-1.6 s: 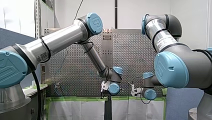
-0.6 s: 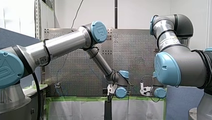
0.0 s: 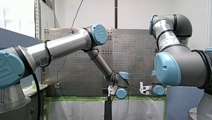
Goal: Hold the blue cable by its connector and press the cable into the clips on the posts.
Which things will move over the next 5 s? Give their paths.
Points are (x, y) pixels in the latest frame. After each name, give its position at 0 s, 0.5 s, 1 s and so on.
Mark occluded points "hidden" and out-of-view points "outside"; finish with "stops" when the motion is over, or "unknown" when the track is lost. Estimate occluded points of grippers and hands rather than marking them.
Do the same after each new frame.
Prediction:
robot's left gripper: (124, 89) (125, 88) (124, 89) (124, 89) (125, 87) (125, 87) (124, 87) (120, 88) (121, 87) stops
robot's right gripper: (149, 90) (149, 88) (149, 88) (149, 88) (152, 87) (150, 87) (150, 87) (150, 88) (151, 88) stops

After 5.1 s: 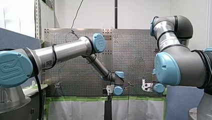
robot's left gripper: (121, 86) (121, 86) (122, 86) (123, 85) (123, 85) (123, 88) (116, 85) (117, 85) (116, 84) (118, 85) (120, 87)
robot's right gripper: (151, 87) (151, 89) (151, 89) (151, 87) (152, 85) (151, 84) (152, 83) (153, 82) (155, 81) stops

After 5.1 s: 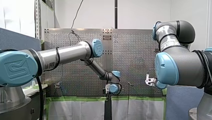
robot's left gripper: (120, 87) (125, 85) (128, 87) (131, 86) (131, 86) (130, 87) (129, 87) (128, 87) (125, 80) (122, 74) (119, 66)

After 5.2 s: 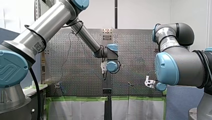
robot's left gripper: (118, 64) (115, 60) (110, 54) (105, 50) (100, 58) (94, 66) (87, 74) stops
robot's right gripper: (153, 83) (152, 83) (152, 83) (151, 83) (151, 83) (150, 77) (151, 72) (152, 63) (152, 60) stops

